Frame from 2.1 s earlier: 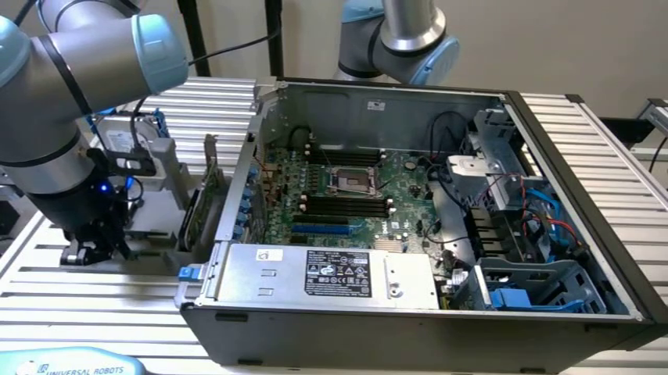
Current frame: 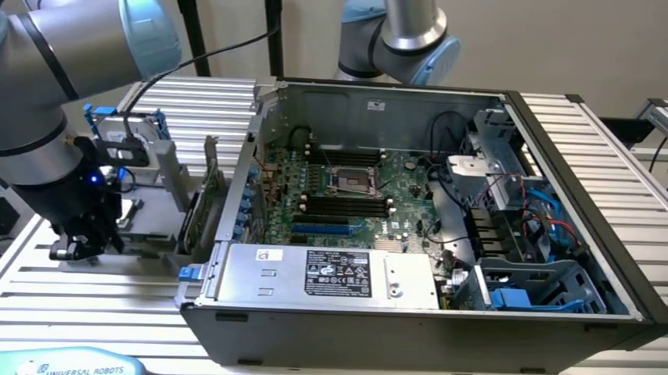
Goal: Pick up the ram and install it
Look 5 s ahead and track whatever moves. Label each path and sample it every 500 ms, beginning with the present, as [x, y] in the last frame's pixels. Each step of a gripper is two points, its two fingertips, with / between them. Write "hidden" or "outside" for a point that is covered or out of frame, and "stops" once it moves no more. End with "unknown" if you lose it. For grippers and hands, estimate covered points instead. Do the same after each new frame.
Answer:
green RAM stick: [109, 250] [104, 241] [100, 231] [97, 220] [95, 209] [97, 199] [100, 188] [102, 173] [113, 162] [130, 154] [148, 146]
gripper: [114, 249]/[113, 252] [110, 241]/[109, 244] [106, 231]/[105, 234] [104, 221]/[103, 223] [104, 210]/[103, 212] [104, 197]/[103, 200] [107, 184]/[105, 187] [111, 170]/[110, 173] [121, 155]/[120, 158] [139, 144]/[138, 147] [159, 139]/[158, 141]

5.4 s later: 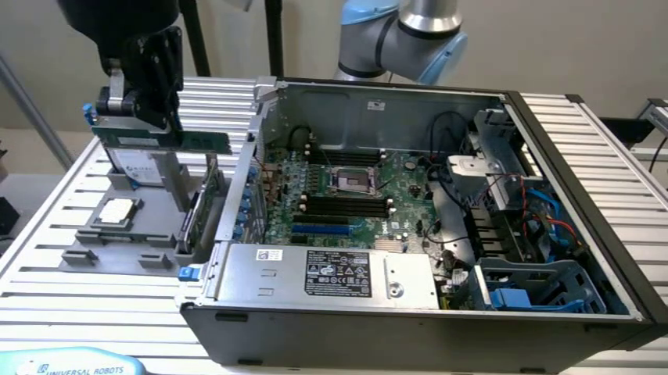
green RAM stick: [162, 140] [185, 139] [208, 139] [230, 140] [252, 140] [273, 139] [294, 136] [304, 130] [312, 125] [321, 121] [333, 121]
gripper: [176, 137]/[175, 139] [198, 136]/[197, 138] [221, 136]/[220, 139] [243, 137]/[243, 139] [265, 137]/[265, 140] [287, 137]/[287, 139] [306, 134]/[306, 136] [315, 128]/[315, 130] [319, 122]/[319, 124] [327, 120]/[327, 122] [340, 119]/[340, 121]

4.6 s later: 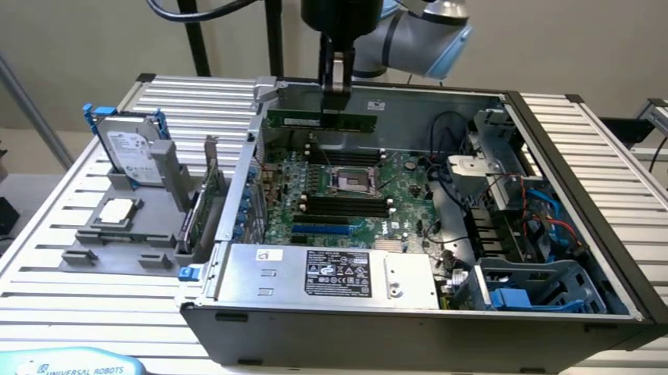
green RAM stick: [323, 121] [336, 121] [348, 121] [352, 122] [355, 122] [358, 123] [359, 123] [359, 123] [358, 124] [356, 128] [354, 132]
gripper: [329, 119]/[329, 121] [343, 119]/[343, 121] [356, 119]/[356, 121] [364, 121]/[364, 123] [364, 121]/[364, 123] [364, 121]/[364, 123] [364, 121]/[364, 123] [364, 121]/[364, 123] [364, 121]/[364, 123] [363, 123]/[364, 124] [360, 128]/[360, 130]

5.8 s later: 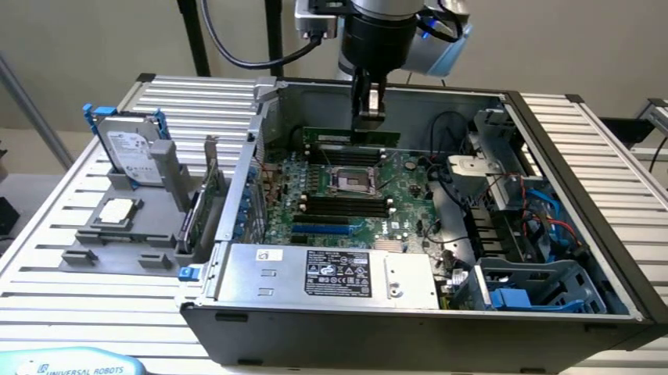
green RAM stick: [351, 138] [350, 143] [350, 148] [350, 152] [350, 157] [350, 161] [351, 167] [351, 172] [351, 176] [352, 181] [352, 185]
gripper: [357, 136]/[357, 138] [356, 141]/[356, 143] [355, 147]/[355, 148] [355, 152]/[355, 154] [355, 156]/[355, 158] [355, 161]/[355, 163] [354, 165]/[355, 167] [355, 170]/[355, 172] [357, 175]/[357, 176] [357, 179]/[357, 181] [357, 183]/[357, 185]

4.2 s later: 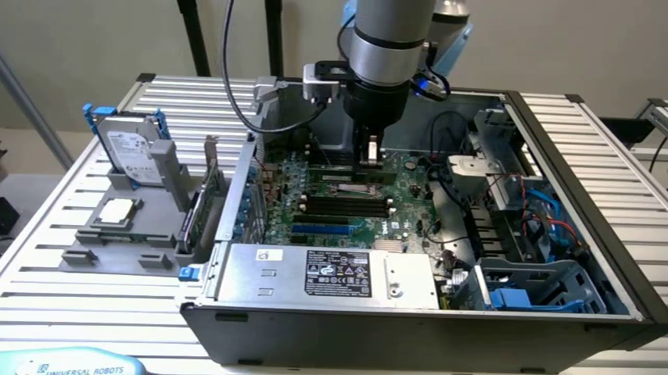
green RAM stick: [352, 178] [352, 183] [351, 187] [350, 191] [350, 196] [349, 198] [349, 200] stops
gripper: [357, 176]/[357, 178] [357, 181]/[357, 182] [356, 185]/[357, 187] [356, 189]/[356, 191] [355, 194]/[355, 196] [354, 198]/[355, 200] stops

